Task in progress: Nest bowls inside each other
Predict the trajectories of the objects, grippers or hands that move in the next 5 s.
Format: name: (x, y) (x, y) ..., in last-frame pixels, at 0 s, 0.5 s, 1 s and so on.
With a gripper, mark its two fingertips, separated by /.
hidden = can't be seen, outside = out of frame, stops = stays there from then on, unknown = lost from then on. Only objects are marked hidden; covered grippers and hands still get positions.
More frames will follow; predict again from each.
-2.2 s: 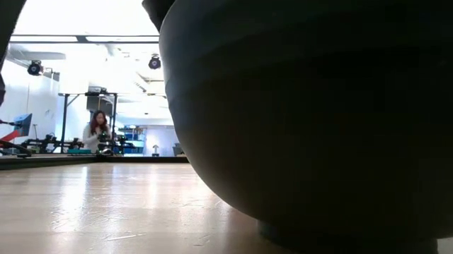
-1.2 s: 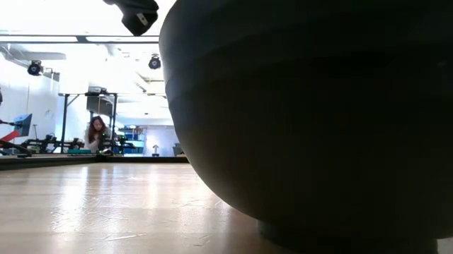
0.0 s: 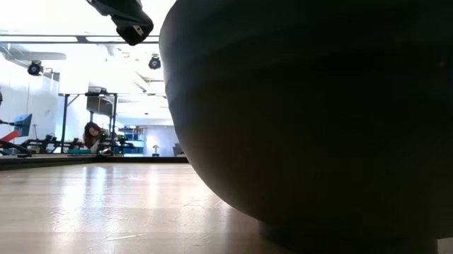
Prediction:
robot's left gripper: (145, 20)/(145, 19) (151, 15)/(150, 14) (156, 11)/(155, 10) (154, 11)/(154, 11) (146, 9)/(146, 8) (143, 10)/(143, 10) (138, 17)/(137, 16) (135, 16)/(135, 15) stops
robot's right gripper: (426, 148)/(425, 148) (395, 95)/(394, 96) (324, 11)/(324, 11) outside (302, 15)/(302, 15) (308, 42)/(308, 42) (303, 60)/(302, 60) (300, 73)/(300, 73) (303, 85)/(302, 85) (306, 82)/(297, 84) (299, 52)/(291, 56)

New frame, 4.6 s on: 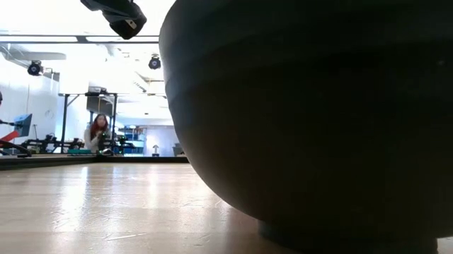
robot's left gripper: (134, 14)/(133, 14) (134, 14)/(133, 14) (134, 14)/(133, 14) outside outside outside outside outside outside outside outside
robot's right gripper: (308, 77)/(296, 79) (298, 56)/(296, 56) (299, 60)/(299, 60) (266, 9)/(267, 9) (321, 33)/(321, 33) (322, 77)/(325, 78) (307, 92)/(307, 92) (310, 117)/(306, 119) (300, 128)/(298, 131) (301, 144)/(299, 145) (298, 133)/(297, 133)

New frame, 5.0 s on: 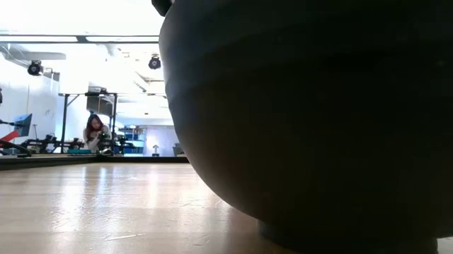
robot's left gripper: outside outside outside outside outside outside (137, 8)/(137, 7) (138, 9)/(137, 8) (137, 9)/(137, 8) stops
robot's right gripper: (298, 133)/(297, 133) (304, 85)/(304, 85) (337, 46)/(336, 47) outside outside outside outside (297, 21)/(296, 21) (295, 44)/(294, 44) (291, 59)/(290, 59) (292, 57)/(289, 58)

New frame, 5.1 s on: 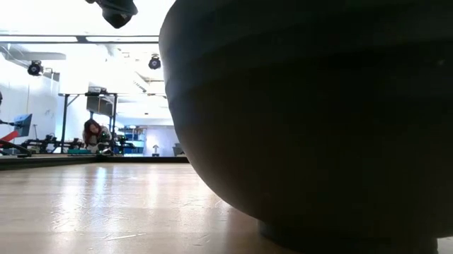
robot's left gripper: (135, 11)/(135, 11) (135, 11)/(135, 11) (134, 10)/(134, 9) (133, 8)/(132, 7) outside outside outside (32, 51)/(17, 28) outside outside (146, 34)/(146, 34)
robot's right gripper: (293, 56)/(289, 57) (289, 25)/(284, 29) (292, 32)/(292, 32) (286, 30)/(286, 30) outside outside outside outside stops

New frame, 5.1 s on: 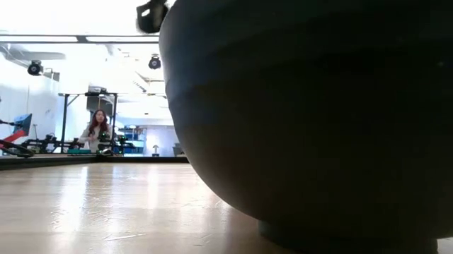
robot's left gripper: outside outside (254, 10)/(254, 10) (245, 47)/(245, 46) (236, 70)/(236, 70) (234, 68)/(234, 68) (232, 70)/(233, 69) (227, 67)/(239, 56) (234, 61)/(243, 53) (231, 14)/(231, 14) (227, 28)/(227, 28)
robot's right gripper: outside outside outside (348, 3)/(348, 3) (350, 5)/(350, 5) (352, 8)/(352, 8) (350, 12)/(350, 12) (350, 12)/(350, 12) (350, 12)/(350, 12) (352, 11)/(352, 11) (355, 8)/(355, 9)

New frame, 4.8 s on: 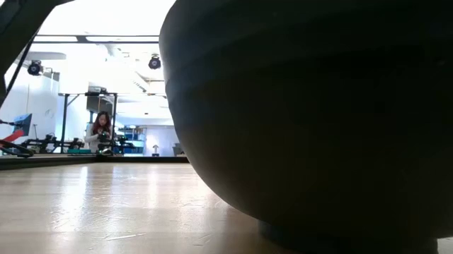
robot's left gripper: (231, 18)/(231, 18) (224, 33)/(224, 33) (184, 0)/(184, 0) outside outside (76, 4)/(76, 4) (77, 4)/(77, 4) outside outside outside outside
robot's right gripper: (352, 10)/(352, 10) (356, 8)/(356, 8) (383, 8)/(383, 8) (452, 49)/(426, 68) outside outside outside (373, 0)/(373, 1) (273, 1)/(273, 2) (274, 46)/(274, 47) (275, 56)/(275, 56)

